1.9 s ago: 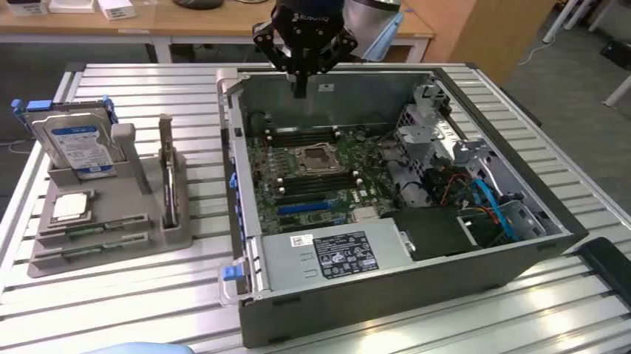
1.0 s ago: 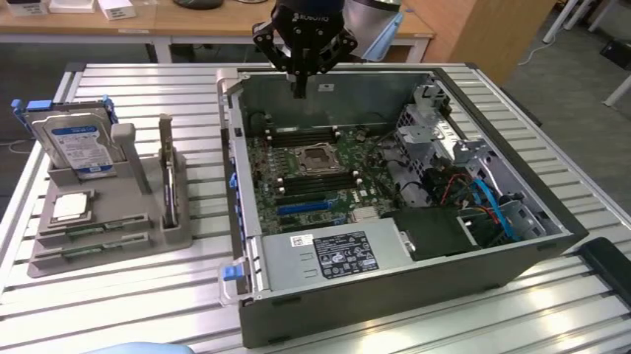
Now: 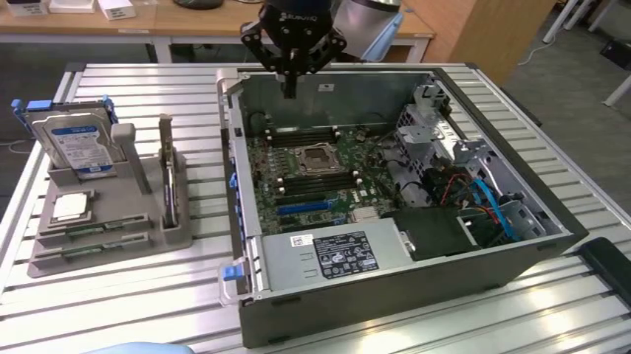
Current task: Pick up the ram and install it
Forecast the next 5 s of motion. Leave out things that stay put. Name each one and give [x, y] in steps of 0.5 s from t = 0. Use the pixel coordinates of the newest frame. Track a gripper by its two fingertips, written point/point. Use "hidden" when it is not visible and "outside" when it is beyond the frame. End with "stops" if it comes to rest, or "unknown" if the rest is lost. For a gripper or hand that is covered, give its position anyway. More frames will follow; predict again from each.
gripper: [291, 94]/[290, 94] [274, 94]/[274, 94] [258, 95]/[258, 95] [241, 96]/[241, 96] [223, 97]/[223, 97] [205, 98]/[205, 98] [187, 99]/[187, 99] [168, 99]/[167, 99] [148, 100]/[148, 100] [128, 101]/[128, 101] [107, 102]/[107, 102]

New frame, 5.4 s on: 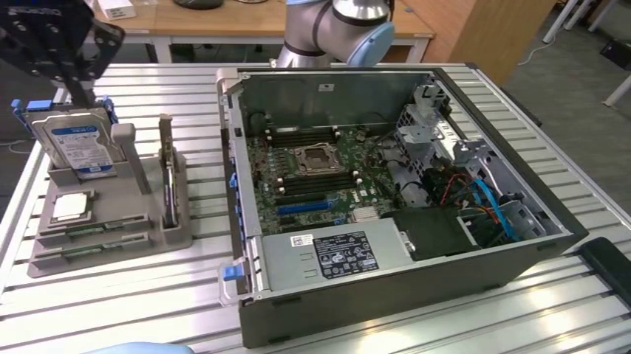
gripper: [89, 102]/[89, 102] [67, 103]/[67, 103] [56, 104]/[56, 103] [54, 107]/[54, 107] [54, 108]/[54, 108] [54, 108]/[54, 108] [54, 108]/[54, 108] [57, 108]/[50, 108] [61, 109]/[47, 109] [64, 115]/[50, 115] [67, 121]/[54, 121]

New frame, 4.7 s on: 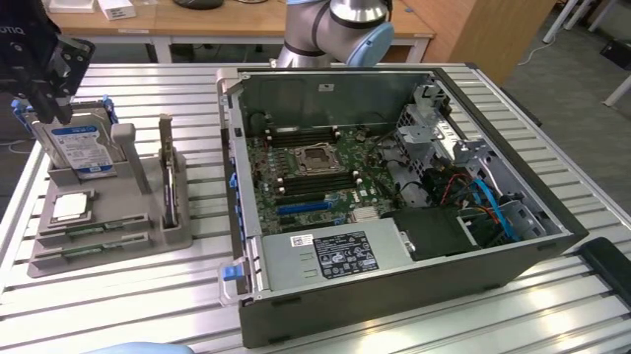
gripper: [65, 117]/[52, 117] [68, 123]/[55, 123] [71, 129]/[58, 129] [74, 135]/[61, 135] [77, 140]/[65, 140] [80, 145]/[67, 145] [83, 150]/[70, 150] [85, 154]/[73, 154] stops

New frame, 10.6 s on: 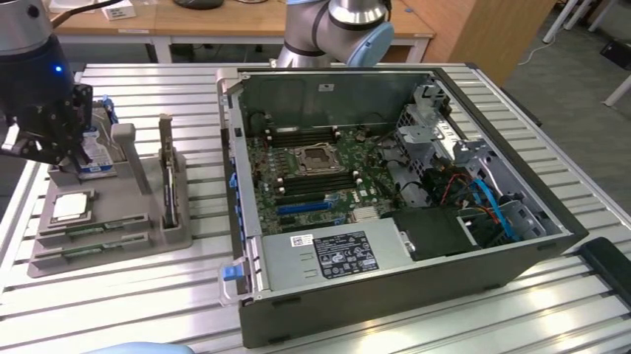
gripper: [80, 163]/[73, 170] [79, 164]/[74, 171] [79, 164]/[74, 172] [78, 165]/[75, 173] [78, 166]/[76, 174] [78, 166]/[76, 174] [77, 170]/[75, 178] [74, 181]/[72, 189] [71, 191]/[69, 200] [69, 200]/[66, 209] [69, 205]/[67, 215]

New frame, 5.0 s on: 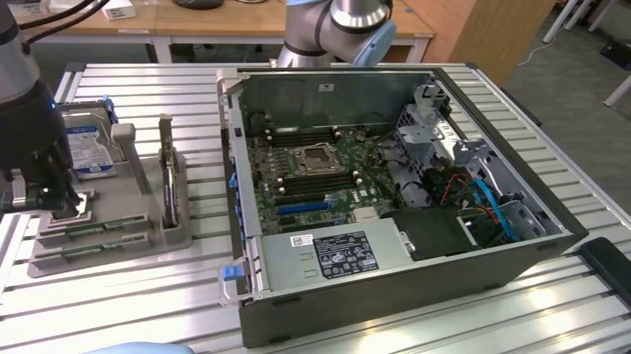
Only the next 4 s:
gripper: [69, 205]/[67, 215] [72, 211]/[70, 220] [74, 216]/[73, 225] [77, 221]/[75, 230] [80, 225]/[78, 234] [82, 229]/[81, 238] [85, 234]/[83, 243] stops

